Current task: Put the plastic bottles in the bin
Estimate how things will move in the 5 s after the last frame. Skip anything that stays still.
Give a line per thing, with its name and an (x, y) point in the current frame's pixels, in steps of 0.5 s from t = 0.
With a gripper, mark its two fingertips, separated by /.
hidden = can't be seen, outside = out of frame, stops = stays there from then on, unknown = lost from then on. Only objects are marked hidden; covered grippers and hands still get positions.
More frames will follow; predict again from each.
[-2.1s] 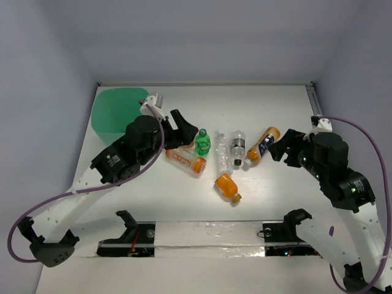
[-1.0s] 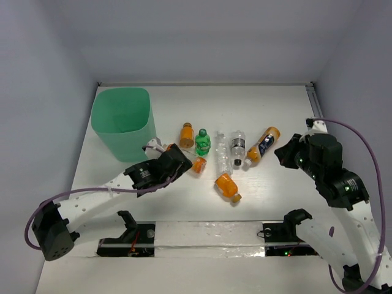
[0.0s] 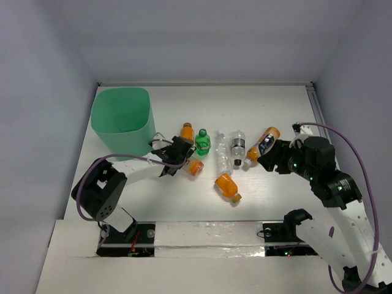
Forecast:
tall orange-label bottle with white cap: (182, 160) (176, 162) (175, 124) (115, 81) (122, 109) hidden (124, 137) hidden hidden (124, 137) (124, 137)
orange bottle with dark blue label: (263, 146) (263, 146) (263, 146) (263, 148) (275, 128) (214, 98) (148, 96) hidden hidden (134, 132) (134, 132)
robot's left gripper: (176, 165)/(187, 152) (176, 165)/(183, 159) (174, 127)/(182, 123) (112, 85)/(123, 79) (104, 90)/(123, 80) (116, 83)/(131, 75) (104, 67)/(112, 63) (115, 73)/(127, 67) (165, 96)/(165, 96) (192, 136)/(210, 136) (196, 131)/(213, 132)
robot's right gripper: (257, 157)/(270, 157) (268, 142)/(286, 151) (263, 131)/(279, 142) (263, 141)/(273, 148) (277, 115)/(286, 122) (212, 83)/(222, 88) (137, 75)/(147, 80) (130, 73)/(148, 82) (196, 98)/(196, 98) (237, 142)/(253, 147) (232, 169)/(250, 170)

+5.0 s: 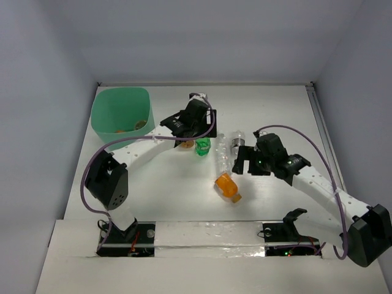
tall orange-label bottle with white cap: (124, 137) (124, 137) hidden (124, 137) (125, 136) (129, 131) (129, 131) (129, 131) (129, 131) (129, 131) hidden
green bottle: (203, 143) (203, 140) (201, 125) (145, 85) (128, 118) (116, 129) (116, 129) (116, 129) (116, 129) (116, 129) hidden
wide orange juice bottle: (228, 187) (228, 187) (227, 184) (220, 162) (186, 112) (138, 88) hidden hidden hidden hidden hidden
small orange juice bottle: (187, 136) (187, 136) (187, 136) (187, 136) (187, 136) (187, 136) (187, 136) (187, 136) (187, 134) (187, 131) (168, 58)
clear bottle with black cap and label: (238, 147) (238, 147) (238, 147) (238, 147) (238, 147) (238, 147) (238, 147) (238, 147) (240, 143) (245, 136) (234, 113)
robot's left gripper: (196, 131)/(213, 132) (201, 133)/(207, 133) (197, 123)/(202, 123) (123, 64)/(129, 62) (108, 96)/(129, 88) (103, 71)/(124, 61) (162, 81)/(164, 81) (188, 121)/(205, 120) (176, 131)/(195, 130) (181, 140)/(192, 139) (167, 72)/(180, 69)
robot's right gripper: (232, 169)/(250, 170) (220, 188)/(237, 185) (224, 183)/(233, 182) (221, 161)/(230, 160) (185, 107)/(194, 107) (127, 85)/(140, 91) (207, 103)/(207, 103) (237, 135)/(253, 141) (235, 143)/(250, 146) (239, 139)/(249, 142) (230, 109)/(239, 111)

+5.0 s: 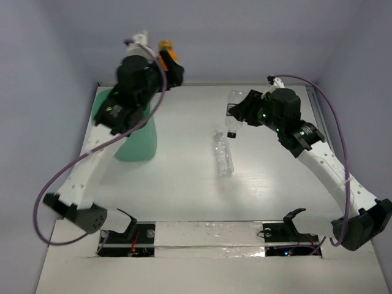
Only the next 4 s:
small orange juice bottle: (168, 58) (118, 87) (136, 116) stops
clear bottle with black cap and label: (235, 113) (170, 94) (134, 98) (121, 120) (119, 124) stops
clear bottle with white cap: (224, 154) (224, 154) (224, 154) (224, 154) (223, 154) (223, 136) (106, 72) (111, 89) (120, 106)
robot's left gripper: (167, 72)/(180, 68) (107, 94)/(130, 83) (91, 80)/(110, 70) (186, 118)/(186, 118) (212, 149)/(229, 148) (218, 141)/(229, 140) (112, 77)/(124, 69) (112, 99)/(133, 88) (104, 62)/(126, 55)
robot's right gripper: (229, 109)/(239, 111) (156, 75)/(165, 78) (131, 85)/(146, 94) (222, 110)/(222, 110) (257, 144)/(267, 149) (251, 156)/(262, 159) (240, 148)/(250, 151) (242, 141)/(254, 145) (292, 104)/(293, 105)

